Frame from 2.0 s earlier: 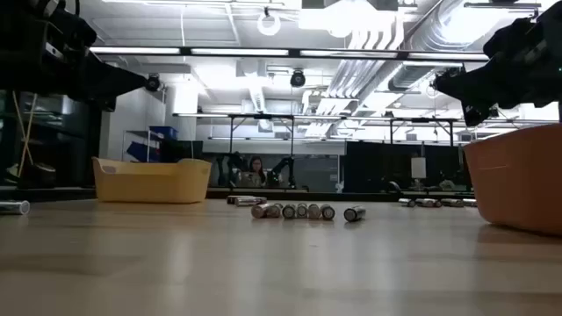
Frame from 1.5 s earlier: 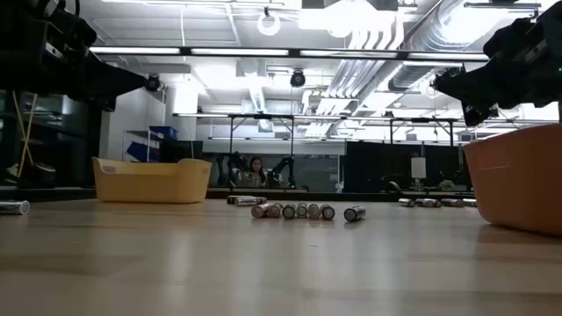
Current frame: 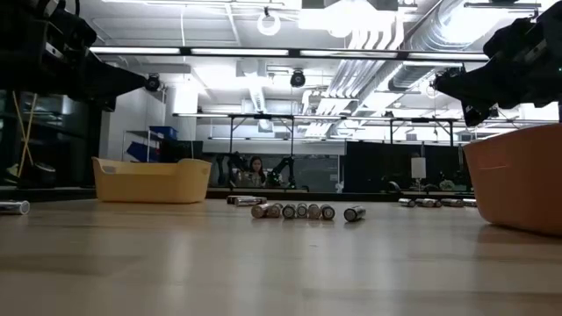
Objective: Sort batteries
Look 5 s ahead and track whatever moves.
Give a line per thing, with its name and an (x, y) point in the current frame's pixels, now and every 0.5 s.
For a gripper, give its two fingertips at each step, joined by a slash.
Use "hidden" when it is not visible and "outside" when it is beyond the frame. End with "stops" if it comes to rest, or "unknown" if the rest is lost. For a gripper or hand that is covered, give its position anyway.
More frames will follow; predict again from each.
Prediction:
robot's right gripper: (437, 89)/(437, 89) (437, 89)/(437, 89) (437, 89)/(437, 89) (437, 89)/(437, 89) (437, 89)/(437, 89) (437, 89)/(437, 89) (436, 30)/(436, 30) (402, 153)/(404, 153) (387, 184)/(405, 184) (396, 207)/(412, 207) (399, 186)/(402, 187)

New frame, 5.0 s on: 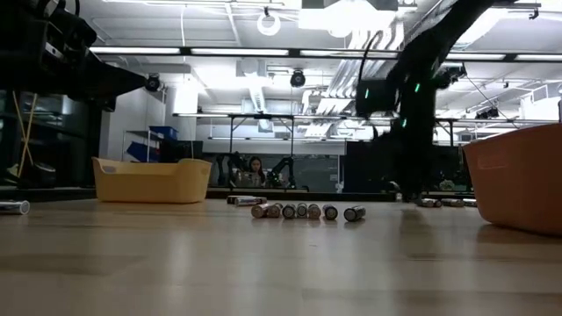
silver battery: (434, 203) (434, 203) (434, 203) (434, 203) (434, 203) (435, 203) (440, 201) (443, 190) (455, 120) hidden hidden
robot's right gripper: (399, 186)/(402, 187) (485, 68)/(486, 73) outside (435, 145)/(455, 148) (428, 194)/(446, 193) (429, 202)/(446, 201) (434, 211)/(446, 210) (445, 191)/(448, 190) (456, 114)/(459, 117) outside (451, 125)/(469, 129)

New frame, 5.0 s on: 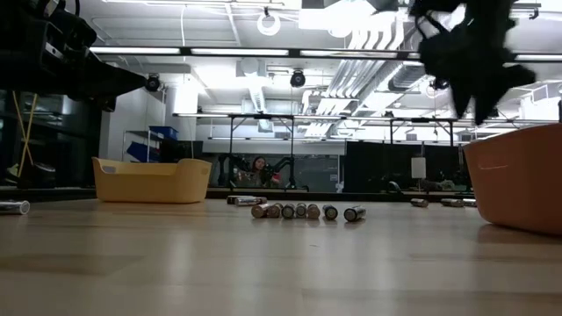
silver battery: (472, 203) (472, 203) (475, 203) (475, 203) (472, 197) (486, 169) (525, 121) (549, 91) hidden hidden hidden
copper and black battery: (448, 202) (448, 202) (448, 202) (448, 202) (443, 202) (427, 202) (406, 201) (390, 201) (380, 200) (375, 200) (374, 200)
robot's right gripper: (451, 125)/(469, 129) (453, 178)/(471, 177) (471, 204)/(490, 199) (473, 217)/(483, 214) (476, 212)/(480, 211) (459, 172)/(462, 172) (546, 66)/(548, 72) outside (343, 116)/(364, 134) (314, 195)/(343, 195) (330, 204)/(352, 202)

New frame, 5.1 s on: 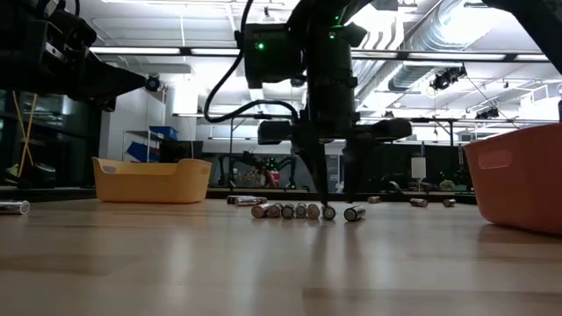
silver battery: (328, 212) (329, 212) (335, 203) (449, 122) (551, 115) hidden hidden hidden hidden hidden hidden
silver battery: (301, 211) (294, 211) (283, 210) stops
copper and black battery: (262, 211) (256, 211) (239, 210) (239, 210) (246, 210) stops
copper and black battery: (275, 211) (269, 211) (256, 210) stops
copper and black battery: (288, 212) (281, 212) (269, 211) stops
copper and black battery: (313, 212) (307, 212) (300, 212) (305, 212) stops
copper and black battery: (355, 213) (356, 213) (359, 213) (360, 214) (347, 213) (338, 212) (334, 212) (330, 212) stops
robot's right gripper: (325, 204)/(347, 203) (320, 219)/(343, 218) (333, 206)/(338, 206) (452, 107)/(457, 106) (522, 122)/(554, 116) (269, 95)/(291, 111) (245, 164)/(251, 167) (238, 203)/(246, 199) (237, 182)/(247, 178) (250, 205)/(258, 201) (259, 209)/(260, 208)

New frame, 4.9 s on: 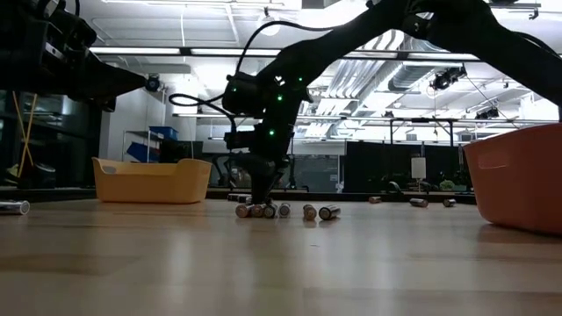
silver battery: (256, 201) (241, 176) (292, 119) (467, 104) (555, 111) hidden hidden hidden hidden hidden hidden
copper and black battery: (247, 210) (247, 210) (247, 210) (247, 210) (247, 210) (247, 210) (247, 210) (247, 210) (247, 210) (245, 210) (228, 209)
copper and black battery: (258, 211) (258, 211) (258, 211) (258, 211) (258, 211) (258, 211) (258, 211) (258, 211) (258, 211) (257, 210) (242, 210)
copper and black battery: (270, 211) (270, 211) (270, 211) (270, 211) (270, 211) (270, 211) (270, 211) (270, 211) (270, 211) (269, 210) (253, 210)
robot's right gripper: (261, 209)/(262, 209) (238, 173)/(240, 173) (293, 118)/(294, 120) (492, 88)/(495, 91) outside (299, 80)/(328, 107) (273, 189)/(301, 193) (282, 203)/(304, 205) (286, 218)/(305, 219) (293, 218)/(298, 218) (292, 186)/(292, 186)

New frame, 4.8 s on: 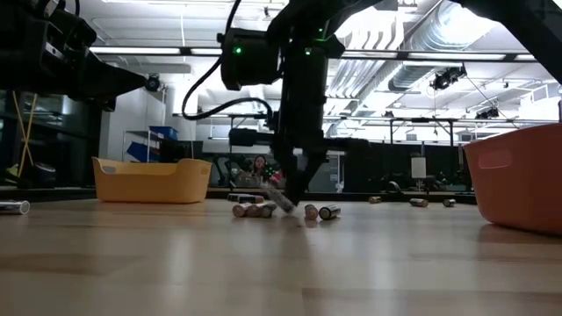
silver battery: (278, 197) (303, 210) (307, 210) (309, 210) (342, 157) hidden hidden hidden hidden hidden hidden
copper and black battery: (243, 210) (212, 209) (190, 208) (175, 208) (167, 207) stops
copper and black battery: (256, 210) (226, 210) (204, 209) (194, 209) stops
copper and black battery: (268, 210) (237, 210) (216, 209) (205, 209) (210, 209) (217, 209) (222, 209) stops
copper and black battery: (311, 212) (312, 212) (314, 212) (314, 212) (328, 213) (340, 214) (345, 214) (349, 215) stops
copper and black battery: (329, 212) (329, 212) (329, 212) (329, 212) (350, 214) (390, 217) (433, 219) (473, 222) (496, 224) stops
robot's left gripper: (147, 84)/(147, 84) (147, 84)/(147, 84) (147, 84)/(147, 84) (147, 84)/(147, 84) (147, 84)/(147, 84) (147, 84)/(147, 84) (147, 84)/(147, 84) (148, 75)/(148, 75) outside (112, 47)/(112, 47) (39, 149)/(39, 145)
robot's right gripper: (293, 200)/(294, 200) (282, 183)/(282, 183) (291, 186)/(313, 187) (296, 214)/(323, 213) (327, 164)/(331, 163) (453, 119)/(456, 118) outside (517, 56)/(556, 65) (427, 39)/(457, 52) (392, 53)/(415, 65) (390, 57)/(404, 66)

